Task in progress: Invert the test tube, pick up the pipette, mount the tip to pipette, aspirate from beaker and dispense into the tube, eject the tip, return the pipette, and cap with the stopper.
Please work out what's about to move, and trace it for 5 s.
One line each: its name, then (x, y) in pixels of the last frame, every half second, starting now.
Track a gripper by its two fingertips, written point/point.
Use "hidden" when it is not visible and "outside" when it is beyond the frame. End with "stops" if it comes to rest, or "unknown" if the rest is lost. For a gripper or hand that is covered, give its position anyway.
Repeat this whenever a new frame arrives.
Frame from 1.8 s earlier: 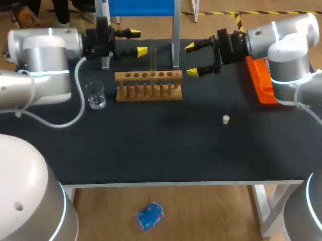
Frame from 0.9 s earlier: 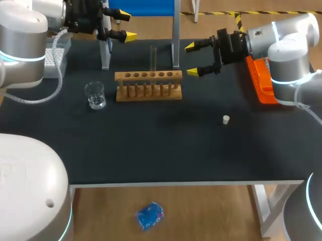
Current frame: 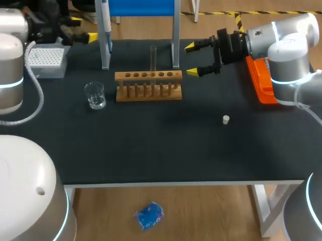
robot's left gripper: (82, 23)/(95, 34) (57, 34)/(76, 44) (53, 36)/(73, 45) (21, 45)/(45, 50) (13, 52)/(38, 55) (11, 52)/(36, 55) (17, 51)/(41, 51) (22, 53)/(45, 52) (24, 54)/(47, 53) (21, 51)/(43, 49) (25, 54)/(46, 52)

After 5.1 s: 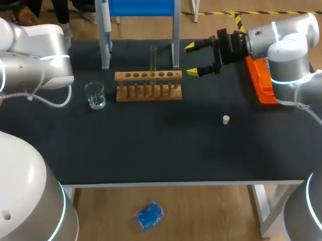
robot's left gripper: (25, 54)/(46, 52) (28, 54)/(45, 53) (34, 54)/(41, 54) (36, 54)/(38, 54) (29, 55)/(46, 54) (32, 55)/(43, 55) (36, 55)/(39, 55) (35, 55)/(36, 55) (33, 50)/(34, 50) (28, 37)/(30, 37) (32, 21)/(34, 21)

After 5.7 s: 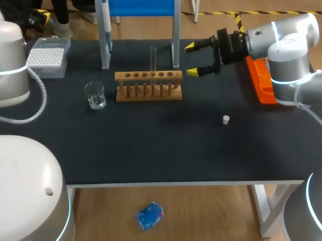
blue pipette tip: (51, 20) (55, 20) (80, 40) (83, 48) (85, 52) (85, 52) (86, 53) (99, 58) (127, 61) (136, 64) (144, 68)
robot's left gripper: (47, 13)/(48, 14) (51, 14)/(52, 15) (78, 33)/(78, 34) (84, 44)/(84, 46) (84, 43)/(84, 45) (85, 43)/(84, 44) (85, 43)/(84, 44) (102, 51)/(101, 52) (129, 51)/(129, 52) (127, 54)/(127, 55) (146, 58)/(146, 59)
robot's right gripper: (186, 72)/(184, 52) (186, 72)/(184, 52) (186, 72)/(184, 52) (187, 74)/(184, 54) (194, 89)/(193, 69) (176, 102)/(175, 82) (173, 100)/(170, 81) stops

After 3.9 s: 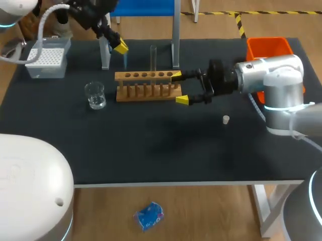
blue pipette tip: (125, 60) (134, 64) (143, 67) (158, 74) (167, 81) (169, 83) stops
robot's left gripper: (126, 50)/(126, 51) (127, 54)/(127, 55) (141, 57)/(142, 58) (161, 67)/(161, 68) (169, 76)/(169, 77) (170, 75)/(171, 77) (170, 75)/(171, 77) (170, 75)/(171, 77) (170, 75)/(170, 76) (170, 75)/(171, 77) (169, 69)/(172, 83)
robot's right gripper: (174, 99)/(169, 80) (174, 99)/(169, 80) (174, 99)/(169, 80) (174, 99)/(169, 80) (174, 99)/(169, 80) (169, 96)/(164, 78) (163, 93)/(158, 75) (162, 93)/(157, 76) (160, 86)/(159, 83) (161, 85)/(160, 84) (162, 85)/(162, 84)

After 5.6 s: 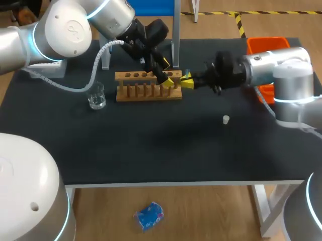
blue pipette tip: (187, 78) (195, 79) stops
robot's left gripper: (169, 68)/(172, 84) (169, 68)/(172, 84) (159, 60)/(165, 75) (117, 58)/(126, 73) (112, 59)/(121, 74) (79, 39)/(95, 51) (69, 29)/(85, 40) (67, 27)/(84, 38) (72, 15)/(90, 24) (85, 11)/(104, 18) (88, 11)/(110, 17)
robot's right gripper: (178, 83)/(178, 82) (187, 85)/(186, 83) stops

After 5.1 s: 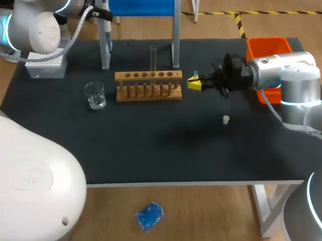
white and blue pipette: (107, 21) (107, 21) (107, 21) (107, 21) (107, 21) (107, 21) (107, 21) (106, 21) (104, 17) (93, 14) (80, 15)
robot's left gripper: (89, 11)/(110, 17) (91, 8)/(113, 11) (95, 10)/(118, 11) (93, 10)/(116, 10) (93, 9)/(116, 9) (94, 9)/(117, 9) (98, 9)/(113, 9) (102, 10)/(109, 10) (101, 4)/(107, 4) outside (73, 3)/(79, 5)

